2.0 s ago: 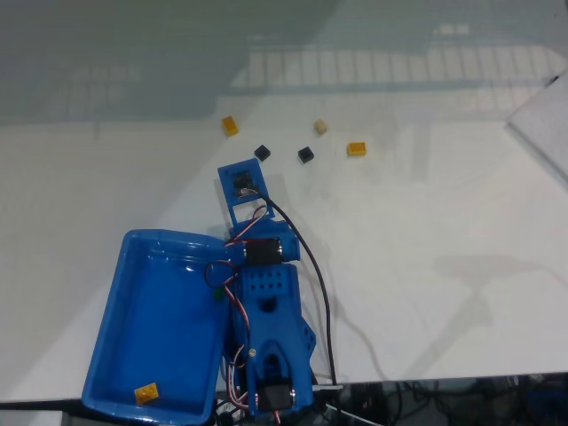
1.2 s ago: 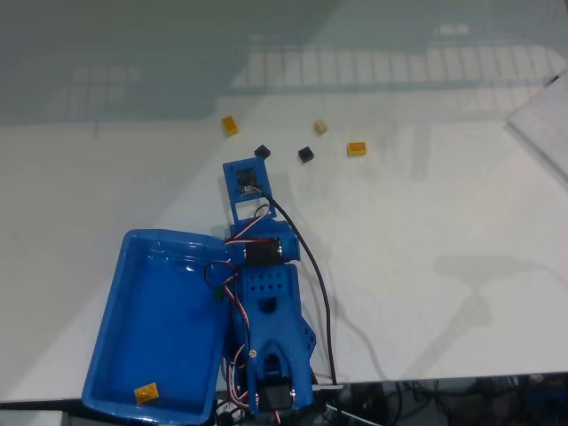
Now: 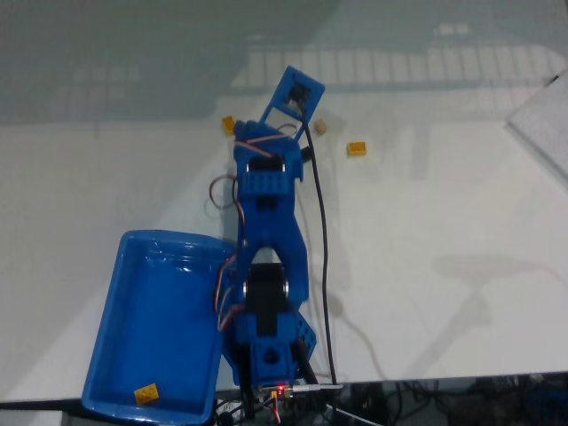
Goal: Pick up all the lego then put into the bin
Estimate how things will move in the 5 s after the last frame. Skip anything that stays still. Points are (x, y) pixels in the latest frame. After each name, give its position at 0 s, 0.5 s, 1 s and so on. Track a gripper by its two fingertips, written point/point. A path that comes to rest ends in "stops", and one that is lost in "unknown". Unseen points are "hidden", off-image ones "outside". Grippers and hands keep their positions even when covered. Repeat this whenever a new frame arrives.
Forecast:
gripper: (272, 140)/(245, 125) (279, 148)/(261, 133) (276, 150)/(260, 136) (272, 156)/(255, 143) (271, 157)/(257, 147) (270, 157)/(265, 154) (239, 106)/(233, 102) (120, 227)/(113, 230) (150, 295)/(144, 302) (154, 293)/(131, 318) (200, 134)/(165, 127)

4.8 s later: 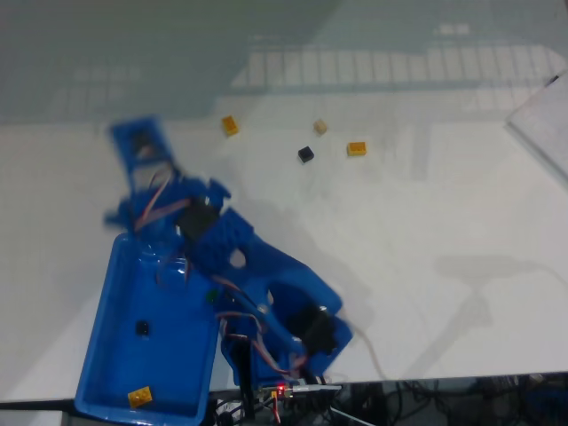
yellow lego brick: (230, 126) hidden hidden hidden hidden hidden hidden hidden (179, 108) (141, 241) (168, 338)
gripper: (146, 203)/(111, 211) (244, 123)/(209, 120) (253, 116)/(220, 120) (253, 117)/(228, 120) (252, 122)/(233, 125) (252, 123)/(239, 125) (247, 119)/(237, 121) (245, 120)/(239, 121) (187, 91)/(180, 91) (137, 256)/(131, 261) (161, 298)/(145, 320)

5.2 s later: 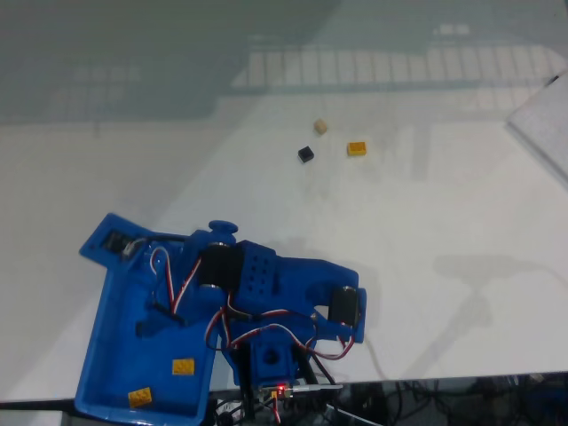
gripper: (163, 291)/(141, 322) (214, 137)/(177, 127) (307, 148)/(277, 131) (324, 157)/(298, 137) (319, 163)/(292, 145) (319, 159)/(297, 145) (318, 157)/(301, 147) (317, 158)/(306, 152) (317, 157)/(311, 154) (306, 138)/(300, 135) (218, 107)/(211, 105)

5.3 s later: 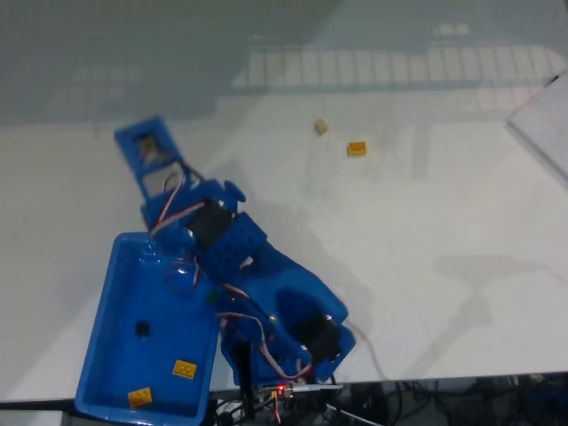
gripper: (166, 206)/(159, 208) (167, 280)/(154, 294) (169, 224)/(139, 240) (300, 120)/(270, 113) (336, 123)/(309, 123) (338, 117)/(313, 120) (345, 118)/(322, 121) (345, 122)/(327, 125) (337, 123)/(322, 125) (332, 123)/(328, 123) (294, 92)/(290, 91)

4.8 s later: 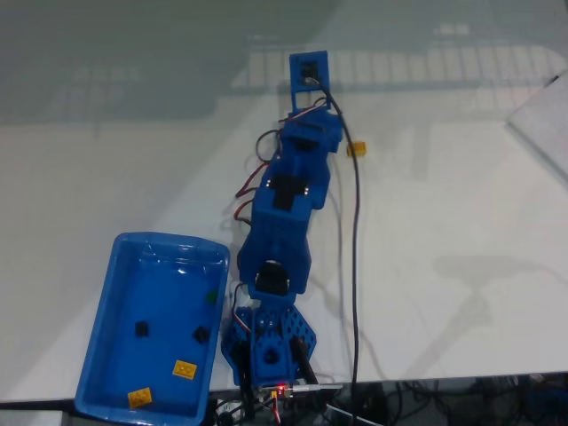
gripper: (324, 119)/(321, 119) (204, 115)/(200, 115) (146, 282)/(143, 285) (169, 298)/(148, 327) (276, 133)/(227, 128) (383, 176)/(358, 137) (359, 158)/(334, 124) (361, 152)/(341, 122) (365, 152)/(353, 125) (362, 154)/(352, 130) (360, 151)/(354, 138)

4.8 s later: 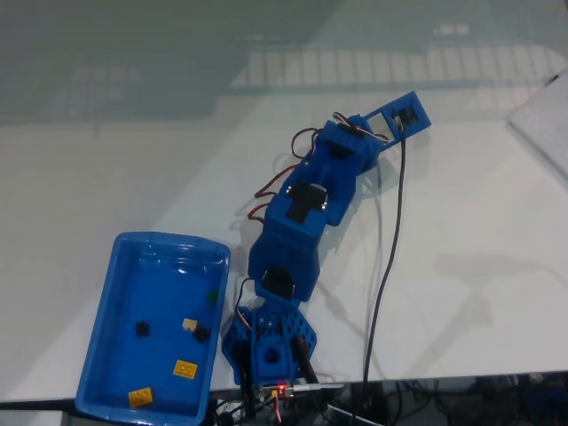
black lego brick: (142, 328) (142, 328) (142, 328) (142, 328) (139, 330) (135, 332) (130, 334) stops
gripper: (361, 151)/(353, 134) (359, 151)/(355, 143) (359, 151)/(356, 146) (319, 82)/(315, 76) (155, 164)/(147, 163) (157, 274)/(151, 279) (162, 283)/(136, 309) (176, 180)/(144, 190) (272, 148)/(272, 148) (286, 192)/(286, 192) (287, 231)/(287, 231)

